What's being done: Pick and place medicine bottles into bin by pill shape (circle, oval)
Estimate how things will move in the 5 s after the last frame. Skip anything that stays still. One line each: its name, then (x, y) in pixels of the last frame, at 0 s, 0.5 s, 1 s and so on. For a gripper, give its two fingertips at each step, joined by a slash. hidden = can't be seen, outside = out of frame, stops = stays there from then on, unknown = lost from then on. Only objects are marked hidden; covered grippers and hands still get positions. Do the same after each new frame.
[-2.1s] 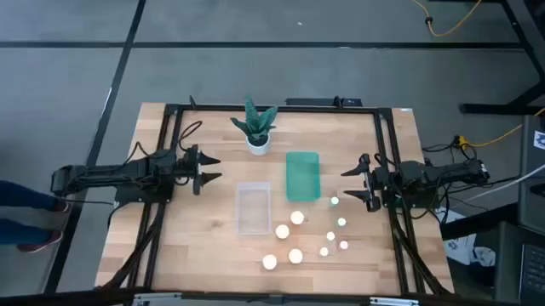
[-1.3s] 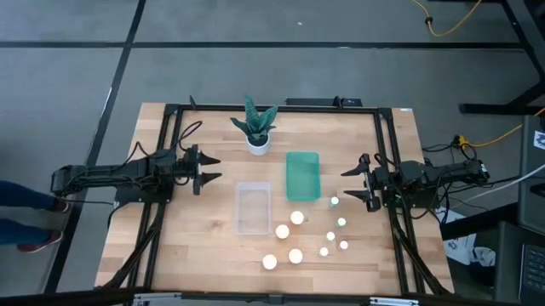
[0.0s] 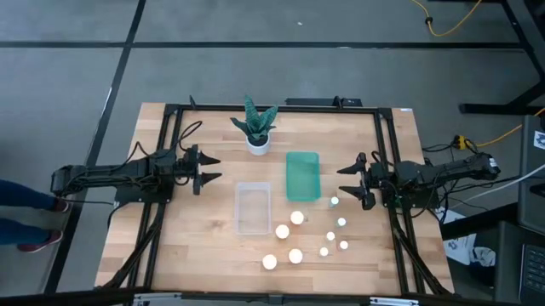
robot's left gripper: (221, 163)/(222, 174) (221, 163)/(222, 174) (220, 160)/(222, 173) (222, 167)/(222, 179) (222, 173)/(221, 186) (223, 168)/(221, 182) (222, 175)/(220, 188) stops
robot's right gripper: (339, 187)/(337, 172) (323, 191)/(322, 176) (313, 194)/(313, 179) (318, 191)/(317, 175) (319, 194)/(318, 178) (325, 190)/(325, 174) (325, 189)/(324, 173) (324, 188)/(324, 173) (324, 189)/(324, 173) (320, 192)/(319, 176) (344, 193)/(346, 179)

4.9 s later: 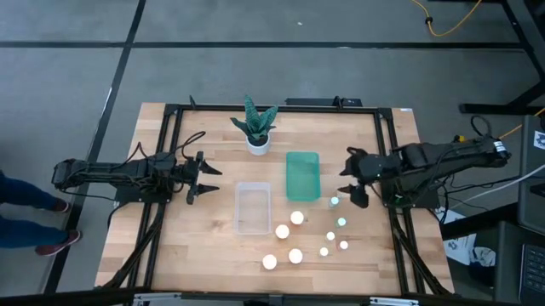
robot's right gripper: (339, 191)/(341, 176) (348, 208)/(347, 192) (344, 209)/(345, 194) (340, 207)/(343, 192) (338, 208)/(340, 193) (333, 208)/(336, 193) (332, 207)/(334, 196) (335, 195)/(337, 189) (306, 166)/(309, 160) (297, 169)/(299, 163) (296, 169)/(299, 160)

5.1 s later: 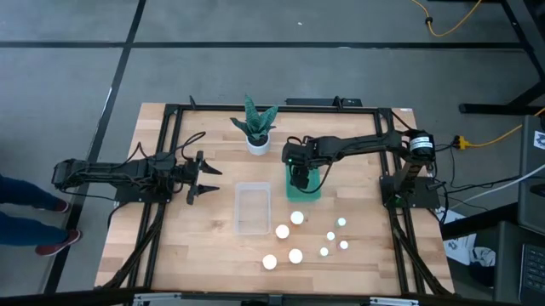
robot's right gripper: (296, 169)/(299, 160) (308, 166)/(311, 157) (341, 189)/(343, 178) (362, 226)/(364, 216) (350, 227)/(352, 217) (340, 226)/(341, 216) (339, 225)/(340, 216) (338, 212)/(339, 205) (320, 176)/(322, 170) (309, 172)/(311, 166) (305, 173)/(308, 167)

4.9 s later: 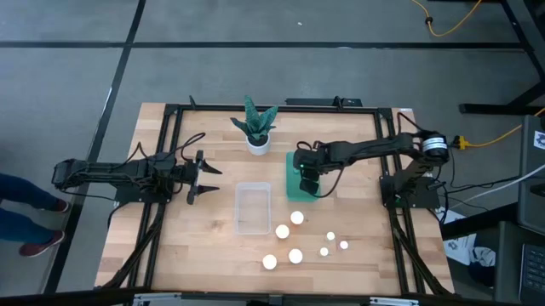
robot's right gripper: (305, 173)/(307, 167) (305, 173)/(308, 164) (327, 182)/(329, 172) (351, 226)/(352, 215) (340, 240)/(340, 230) (334, 241)/(335, 232) (335, 241)/(335, 232) (334, 242)/(335, 228) (334, 243)/(335, 228) (335, 244)/(336, 229) (330, 242)/(331, 227)

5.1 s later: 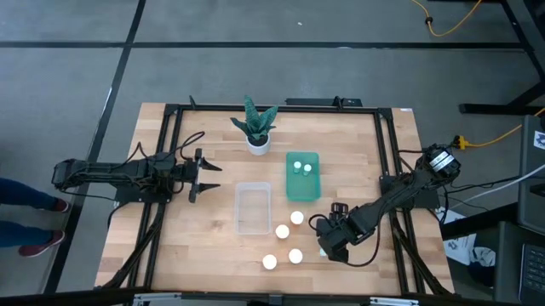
robot's right gripper: (330, 242)/(331, 227) (329, 240)/(330, 230) (330, 225)/(331, 219) (320, 182)/(323, 175) (300, 188)/(301, 181) (304, 185)/(305, 179) (306, 185)/(308, 180) (306, 186)/(308, 178) (308, 185)/(312, 175) (330, 225)/(331, 214) (334, 257)/(333, 245)

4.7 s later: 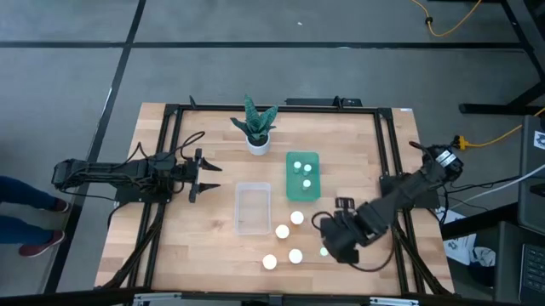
small white-capped medicine bottle: (324, 252) hidden hidden hidden hidden hidden hidden hidden hidden hidden (293, 182)
robot's right gripper: (337, 238)/(337, 226) (336, 261)/(334, 250) (336, 262)/(333, 251) (323, 259)/(321, 248) (320, 257)/(318, 246) (321, 251)/(319, 244) (312, 210)/(311, 203) (297, 185)/(297, 179) (294, 184)/(294, 178) (292, 185)/(293, 176) (298, 183)/(299, 174)

